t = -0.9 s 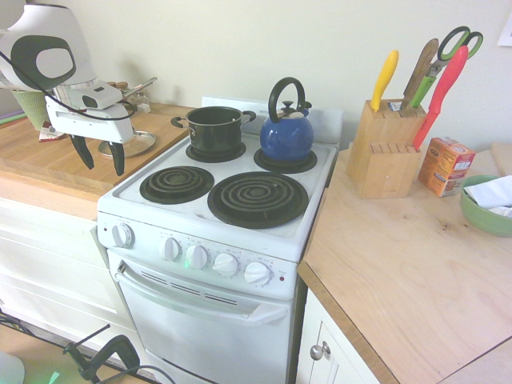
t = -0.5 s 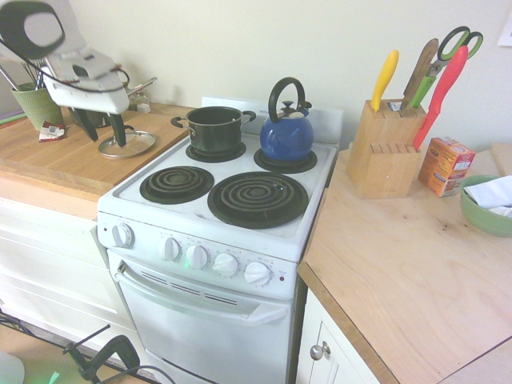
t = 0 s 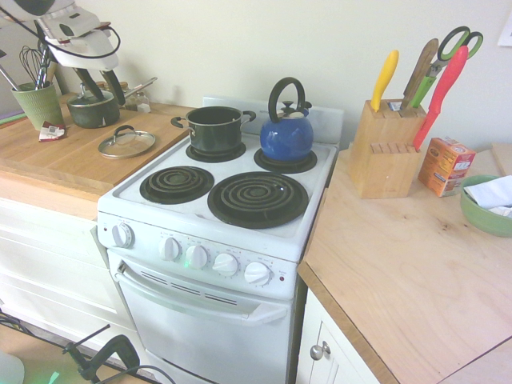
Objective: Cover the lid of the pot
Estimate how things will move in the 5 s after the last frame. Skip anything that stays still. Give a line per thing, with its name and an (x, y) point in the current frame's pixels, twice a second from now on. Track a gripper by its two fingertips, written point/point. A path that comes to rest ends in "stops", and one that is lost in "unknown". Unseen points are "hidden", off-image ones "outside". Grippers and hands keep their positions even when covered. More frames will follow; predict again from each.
glass lid with black handle: (127, 143) (127, 143) (127, 143) (127, 143) (128, 144) (130, 144) (130, 143) (124, 118) (159, 95) (198, 98) (214, 105)
gripper: (123, 101)/(104, 97) (133, 109)/(122, 103) (133, 130)/(123, 124) (132, 137)/(123, 131) (129, 137)/(123, 132) (131, 135)/(128, 133) (131, 134)/(131, 134) (124, 108)/(124, 108) (161, 79)/(161, 79) (202, 89)/(202, 89) (217, 96)/(217, 96)

